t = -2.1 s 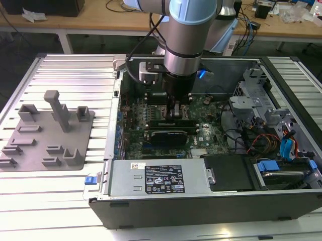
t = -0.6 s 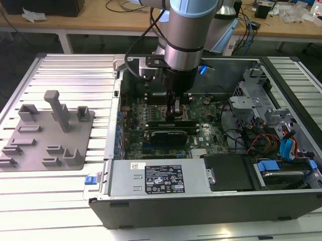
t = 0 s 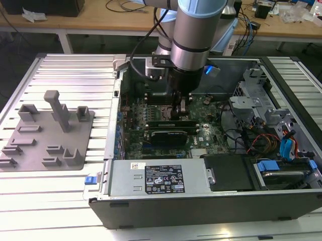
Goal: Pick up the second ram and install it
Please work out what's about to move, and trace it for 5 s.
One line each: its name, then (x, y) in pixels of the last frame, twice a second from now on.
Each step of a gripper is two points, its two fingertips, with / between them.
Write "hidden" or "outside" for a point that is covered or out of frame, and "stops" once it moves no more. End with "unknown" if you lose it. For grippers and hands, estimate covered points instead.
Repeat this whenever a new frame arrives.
gripper: (172, 123)/(172, 125) (173, 123)/(173, 125) (173, 124)/(173, 124) (173, 124)/(173, 124) (173, 124)/(173, 124) (173, 124)/(173, 124) (183, 124)/(183, 124) (192, 124)/(192, 124) (192, 124)/(192, 124) stops

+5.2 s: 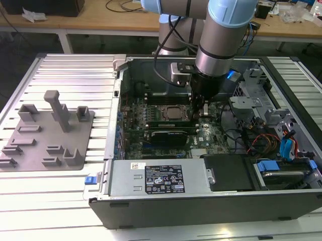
gripper: (192, 127)/(192, 127) (192, 127)/(192, 127) (192, 127)/(192, 127) (193, 122)/(193, 122) (190, 122)/(190, 122) (179, 123)/(179, 123) (171, 123)/(171, 123) (166, 124)/(166, 124) (163, 125)/(163, 125) (161, 126)/(161, 126) (161, 127)/(161, 127)

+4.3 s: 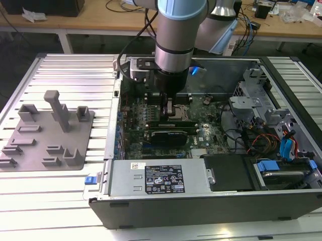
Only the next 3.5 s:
gripper: (162, 126)/(162, 126) (161, 126)/(161, 126) (161, 127)/(161, 127) (161, 128)/(161, 128) (161, 128)/(161, 128) (161, 124)/(161, 124) (164, 123)/(164, 123) (175, 123)/(175, 123)

